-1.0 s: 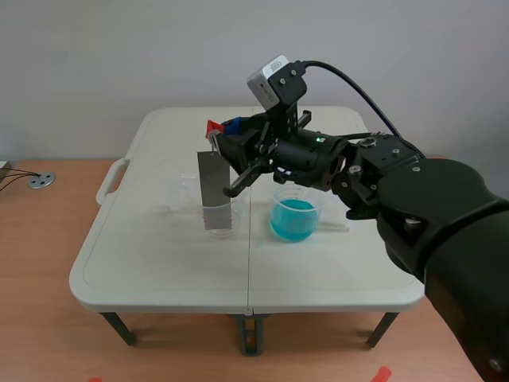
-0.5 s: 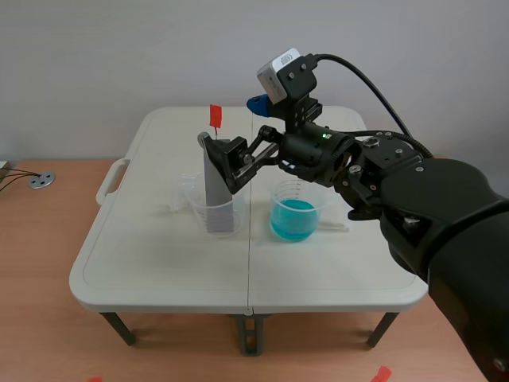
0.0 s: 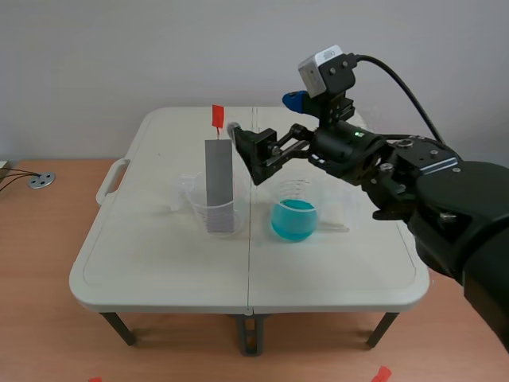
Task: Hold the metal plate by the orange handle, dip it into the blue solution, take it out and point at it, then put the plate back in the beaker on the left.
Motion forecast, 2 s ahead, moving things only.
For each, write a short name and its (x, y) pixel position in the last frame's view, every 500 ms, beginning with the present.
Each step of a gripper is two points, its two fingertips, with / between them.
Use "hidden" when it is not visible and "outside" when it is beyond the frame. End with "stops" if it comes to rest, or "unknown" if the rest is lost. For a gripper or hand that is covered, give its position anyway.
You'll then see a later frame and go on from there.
robot's left gripper: outside outside outside/(42, 377) (40, 202)/(73, 248) (54, 201)/(83, 253)
robot's right gripper: (234, 124)/(285, 99) (312, 148)/(362, 120) (318, 162)/(382, 124) (320, 216)/(397, 168) (322, 249)/(406, 198)

